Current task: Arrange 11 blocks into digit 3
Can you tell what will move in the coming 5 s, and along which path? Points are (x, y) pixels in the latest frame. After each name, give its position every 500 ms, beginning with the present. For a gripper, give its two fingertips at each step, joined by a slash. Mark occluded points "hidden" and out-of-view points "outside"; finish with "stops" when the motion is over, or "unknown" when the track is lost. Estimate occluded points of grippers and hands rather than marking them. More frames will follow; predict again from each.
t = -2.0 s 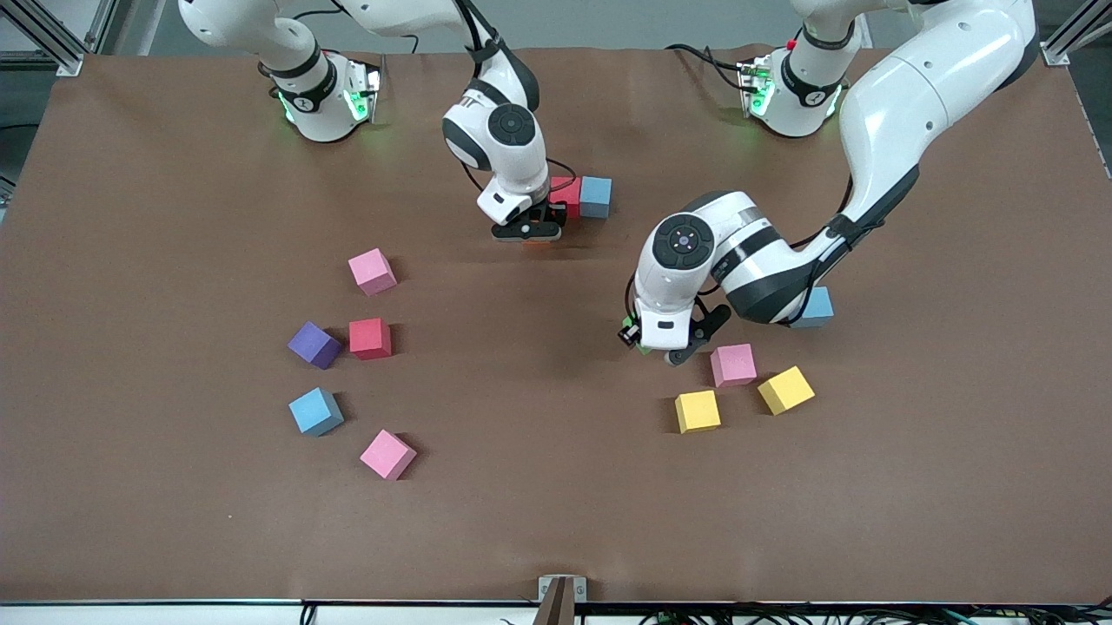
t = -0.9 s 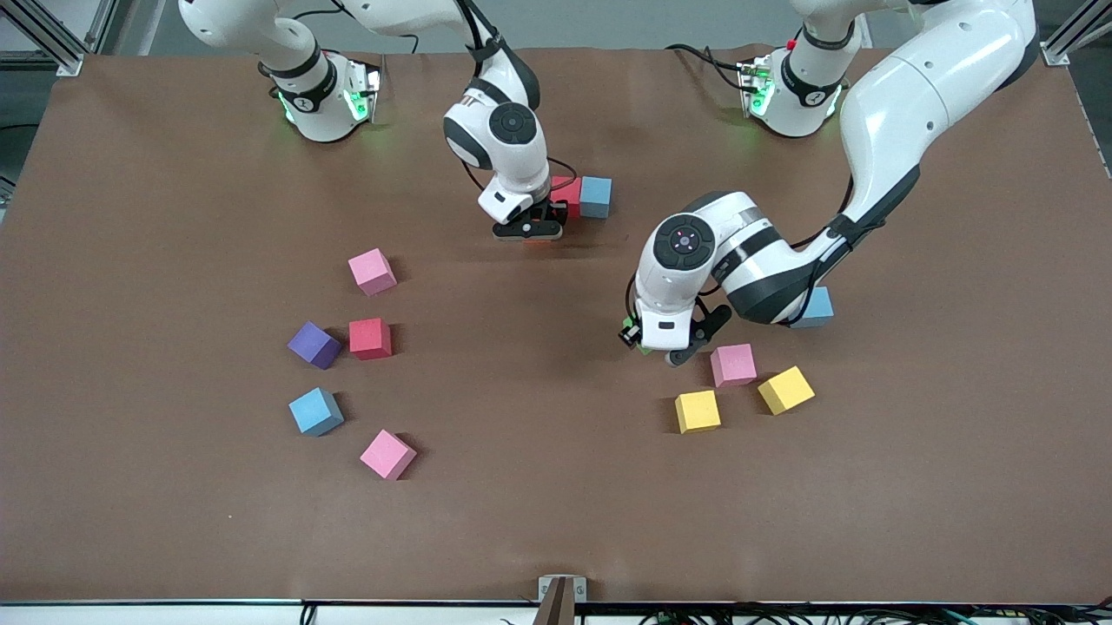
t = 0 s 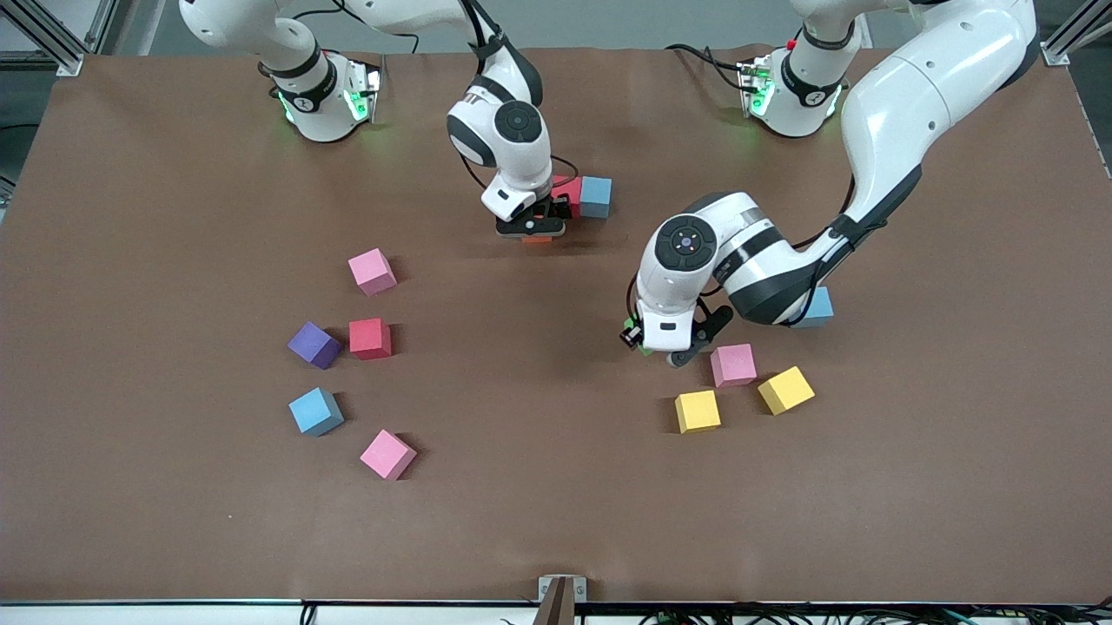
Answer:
green block: (645, 333) (646, 335) (646, 335) (646, 335) (648, 335) (654, 335) (661, 335) (667, 334) (672, 333) (677, 332) (681, 333)
robot's left gripper: (639, 340)/(659, 320) (639, 340)/(659, 321) (640, 341)/(660, 322) (641, 341)/(660, 322) (642, 341)/(662, 321) (648, 340)/(668, 320) (659, 345)/(678, 324) (662, 343)/(681, 322) (671, 341)/(690, 320) (677, 342)/(695, 320) (685, 339)/(703, 317)
robot's right gripper: (515, 226)/(556, 224) (523, 230)/(566, 229) (502, 229)/(548, 227) (440, 234)/(490, 238) (341, 240)/(396, 253) (286, 247)/(336, 269) (308, 236)/(343, 272) (341, 236)/(365, 273) (346, 251)/(369, 284) (352, 260)/(375, 292) (357, 266)/(373, 288)

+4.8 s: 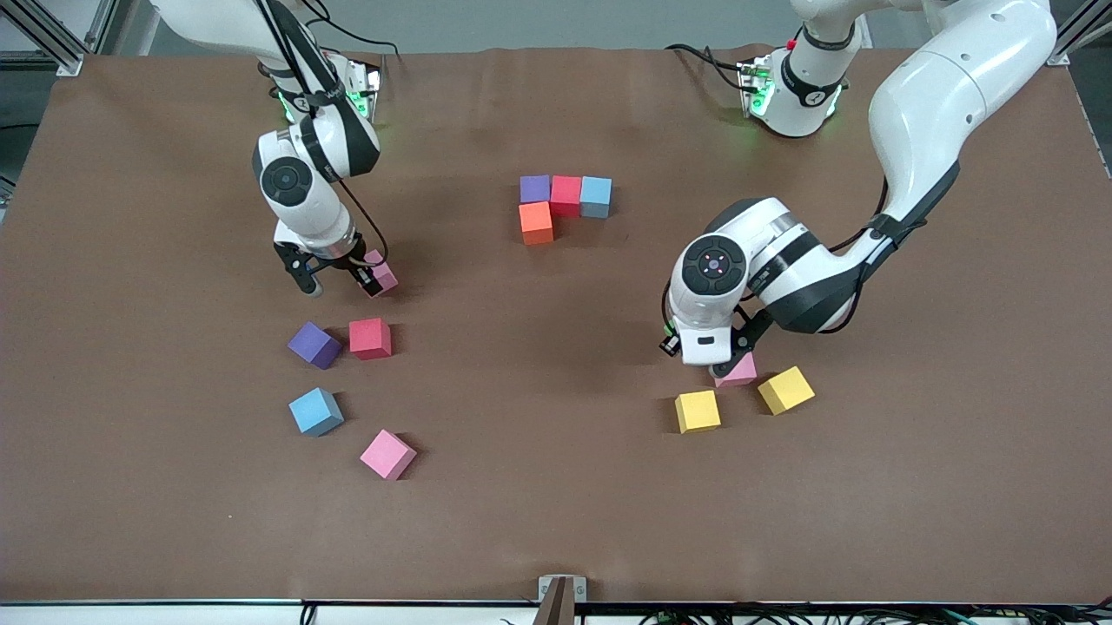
pink block: (375, 273) (378, 274) (422, 268) (479, 266) (516, 267) (534, 267) (539, 260) (540, 253) hidden hidden hidden
green block: (681, 333) hidden hidden hidden (694, 337) (696, 338) (698, 339) (699, 340) (693, 336) (680, 329) (660, 323)
robot's left gripper: (681, 342)/(699, 320) (684, 335)/(702, 313) (681, 333)/(699, 312) (684, 338)/(702, 316) (694, 343)/(711, 320) (694, 343)/(711, 321) (696, 345)/(713, 322) (698, 347)/(715, 324) (694, 345)/(711, 322) (685, 335)/(699, 311) (655, 325)/(665, 299)
robot's right gripper: (355, 263)/(375, 290) (360, 268)/(374, 286) (404, 262)/(422, 274) (459, 266)/(482, 269) (513, 275)/(538, 274) (525, 277)/(548, 273) (527, 267)/(550, 263) (530, 255)/(553, 252) stops

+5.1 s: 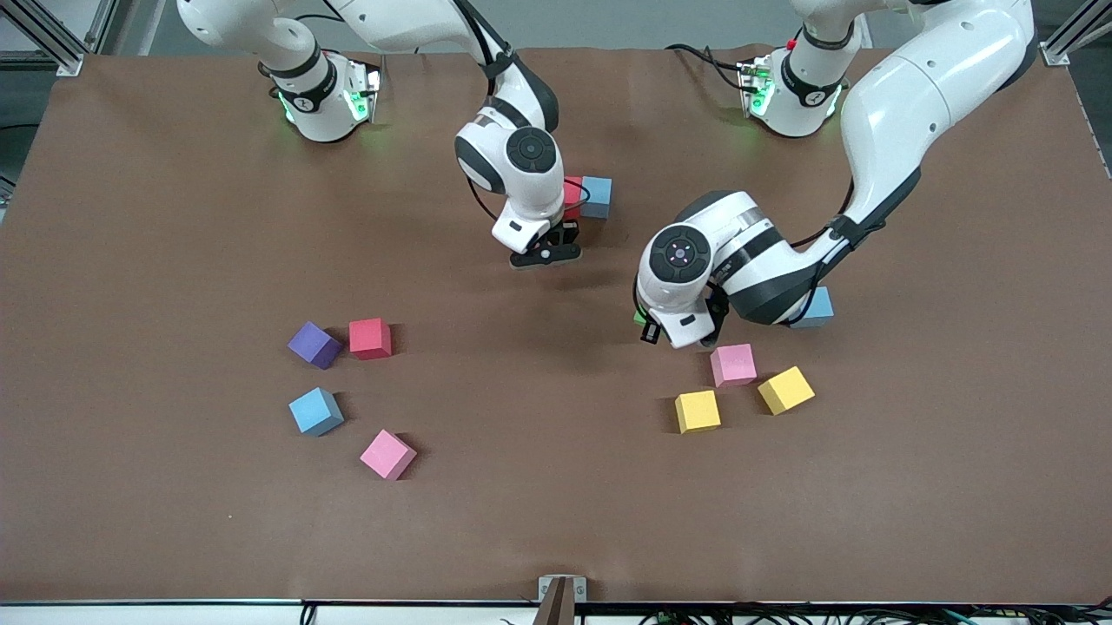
green block: (653, 321) (645, 314) (643, 309) (638, 309) (637, 312) (638, 312) (635, 311) (633, 309) (628, 308) stops
robot's left gripper: (654, 326)/(662, 300) (647, 331)/(650, 304) (645, 325)/(643, 298) (640, 326)/(637, 300) (640, 327)/(637, 301) (641, 329)/(637, 303) (637, 326)/(634, 300) (636, 325)/(632, 299) stops

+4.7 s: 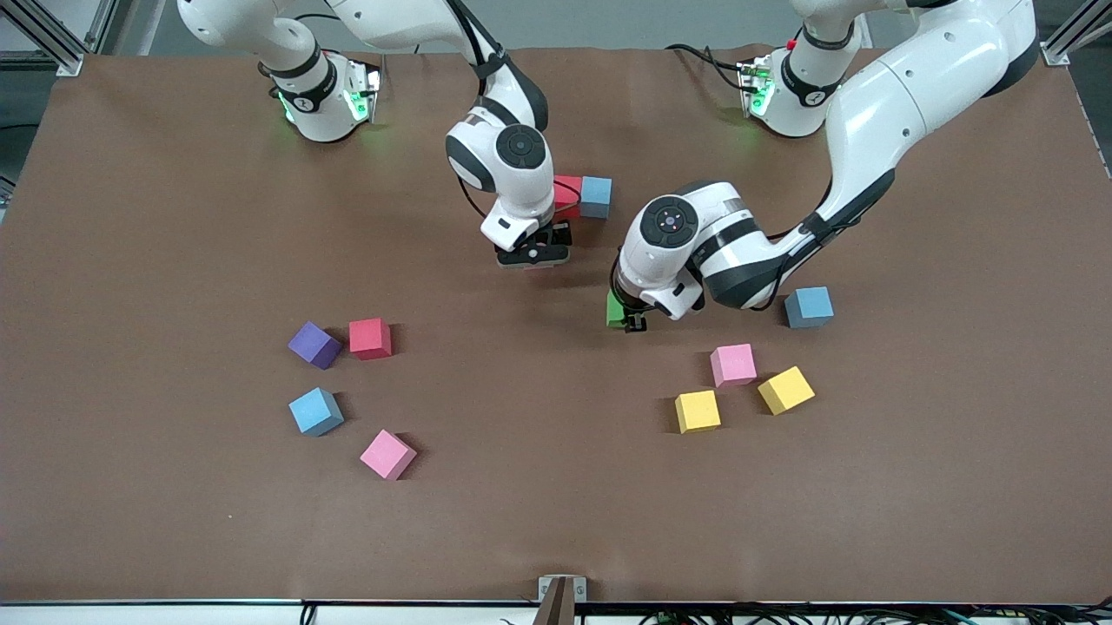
green block: (624, 307) (624, 303) (622, 285) (598, 258) (585, 250) (577, 253) stops
red block: (370, 339) (370, 339) (370, 339) (370, 339) (370, 339) (370, 339) (370, 339) (380, 336) (419, 323) (455, 311) (492, 293)
robot's left gripper: (628, 321)/(625, 295) (628, 317)/(625, 292) (626, 300)/(624, 275) (599, 270)/(600, 246) (585, 261)/(587, 238) (580, 265)/(582, 242) (571, 268)/(573, 245) (570, 268)/(572, 245) (570, 269)/(572, 243) (571, 259)/(575, 218) (623, 292)/(619, 248)
robot's right gripper: (515, 255)/(554, 251) (513, 258)/(556, 254) (485, 257)/(533, 257) (388, 280)/(438, 292) (327, 307)/(379, 311) (334, 335)/(381, 337) (340, 343)/(385, 344) (360, 341)/(387, 341) (404, 326)/(429, 326) (438, 311)/(463, 308) (478, 298)/(504, 295)

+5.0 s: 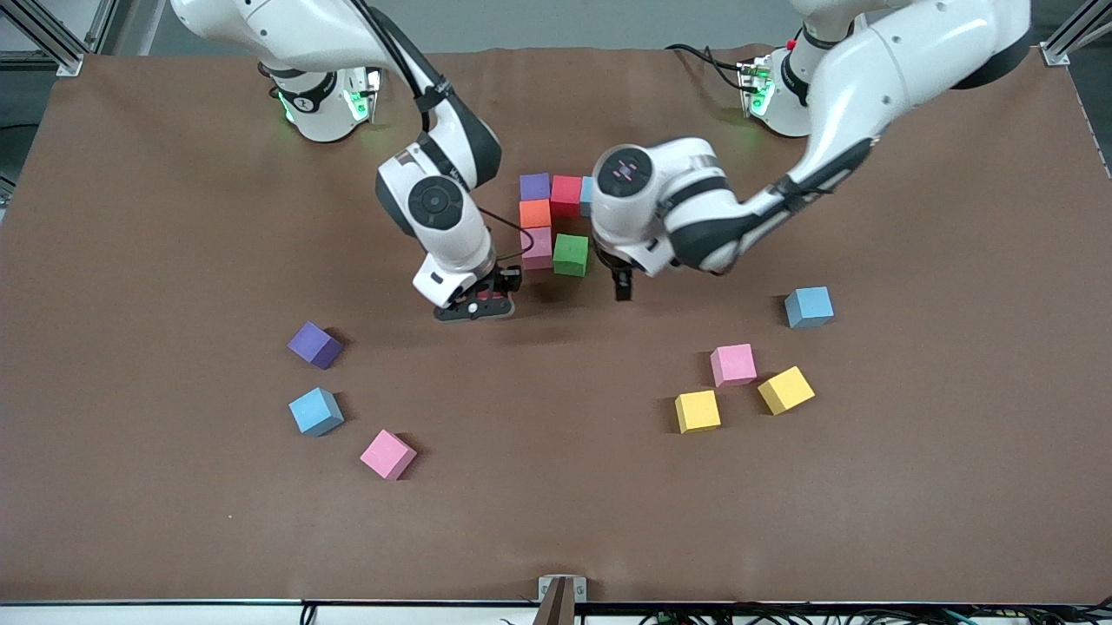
red block: (492, 293) (526, 283) (552, 286) (573, 283) (579, 277) (579, 275) (571, 281) (568, 282) (563, 284) (544, 297) (535, 295)
robot's left gripper: (623, 292)/(619, 248) (704, 346)/(691, 301) (732, 386)/(716, 341) (735, 430)/(717, 384) (724, 443)/(707, 397) (717, 443)/(702, 397) (712, 443)/(696, 397) (718, 448)/(700, 402) (696, 432)/(682, 386) (705, 432)/(690, 389) (693, 417)/(685, 388)
robot's right gripper: (478, 298)/(504, 295) (513, 287)/(538, 283) (538, 295)/(564, 291) (554, 290)/(579, 285) (562, 280)/(586, 274) (558, 281)/(582, 274) (547, 288)/(571, 281) (543, 284)/(566, 277) (541, 285)/(564, 279) (525, 297)/(550, 296) (516, 291)/(541, 291)

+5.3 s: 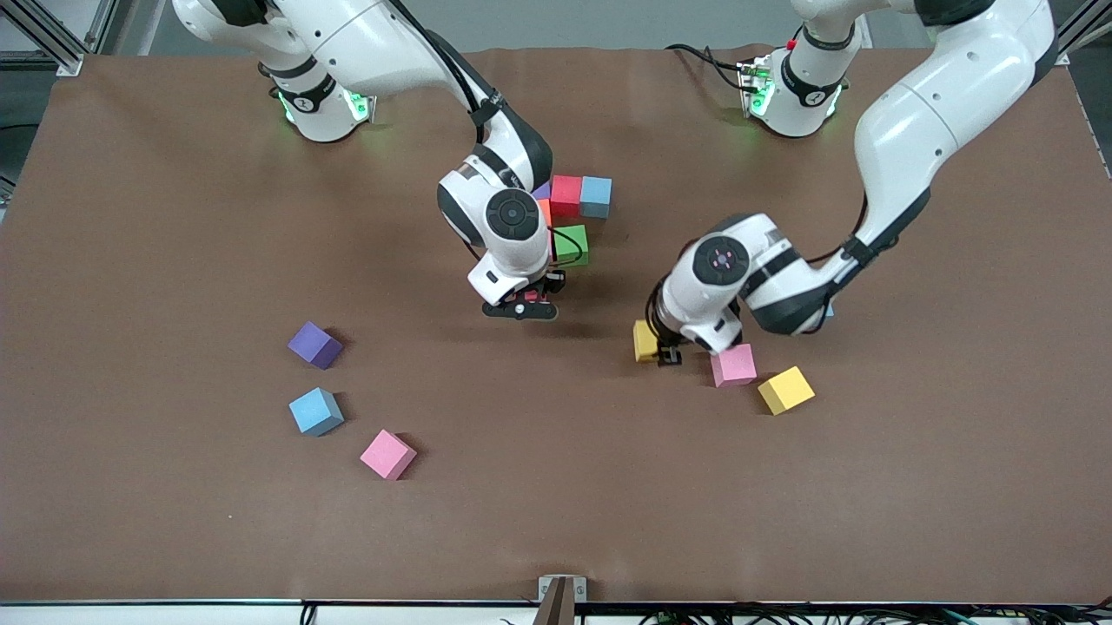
yellow block: (653, 340) (637, 294) (618, 265) (606, 258) (600, 257) (598, 257) (598, 257) (598, 255) (598, 251) stops
robot's left gripper: (660, 357)/(656, 329) (646, 300)/(645, 273) (619, 278)/(620, 252) (610, 271)/(612, 245) (604, 271)/(606, 245) (602, 271)/(604, 245) (602, 271)/(604, 245) (603, 270)/(604, 244) (602, 262)/(603, 236) (602, 261)/(603, 234) (607, 262)/(609, 221)
robot's right gripper: (516, 291)/(541, 292) (520, 290)/(545, 291) (521, 284)/(546, 285) (527, 279)/(552, 280) (527, 279)/(552, 280) (527, 279)/(552, 280) (527, 279)/(551, 280) (527, 280)/(551, 280) (511, 283)/(553, 285) (502, 295)/(548, 298) (454, 308)/(502, 318)

